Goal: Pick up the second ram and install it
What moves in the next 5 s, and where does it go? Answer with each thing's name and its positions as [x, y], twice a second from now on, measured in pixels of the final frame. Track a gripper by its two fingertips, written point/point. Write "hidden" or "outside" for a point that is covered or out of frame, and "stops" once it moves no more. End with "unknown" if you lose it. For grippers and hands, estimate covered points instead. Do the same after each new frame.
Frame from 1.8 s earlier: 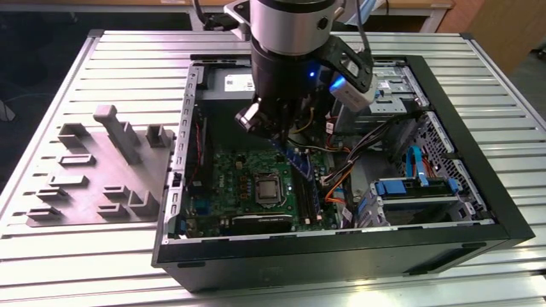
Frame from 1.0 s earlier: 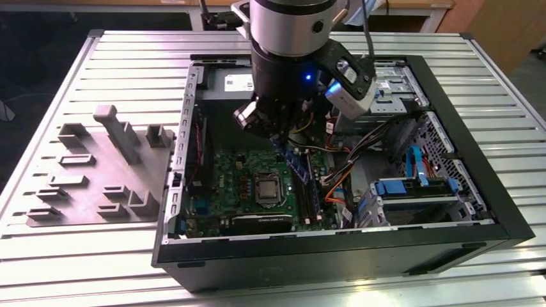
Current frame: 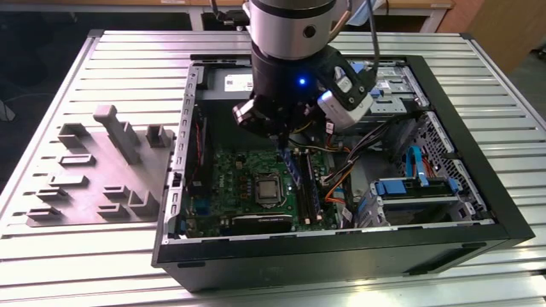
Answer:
blue RAM stick: [282, 147] [283, 147] [284, 148] [284, 148] [284, 148] [284, 148] [287, 149] [291, 151] [294, 155] [297, 158] [301, 161]
gripper: [278, 146]/[277, 146] [278, 147]/[278, 147] [279, 147]/[278, 148] [279, 149]/[278, 149] [280, 150]/[279, 150] [280, 150]/[279, 150] [282, 150]/[281, 150] [289, 151]/[288, 151] [291, 153]/[290, 153] [292, 155]/[291, 155] [297, 156]/[296, 156]

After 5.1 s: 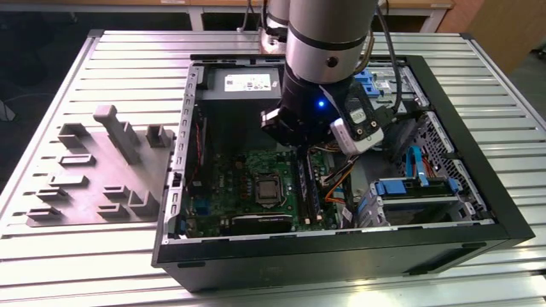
blue RAM stick: [301, 162] [303, 164] [304, 165] [305, 165] [306, 166] [306, 166] [306, 166] [307, 168] [307, 170] stops
gripper: [297, 157]/[297, 157] [300, 159]/[299, 159] [300, 160]/[299, 160] [300, 160]/[300, 160] [302, 160]/[301, 160] [302, 160]/[301, 160] [302, 161]/[301, 161] [303, 162]/[302, 162] [303, 164]/[302, 164] stops

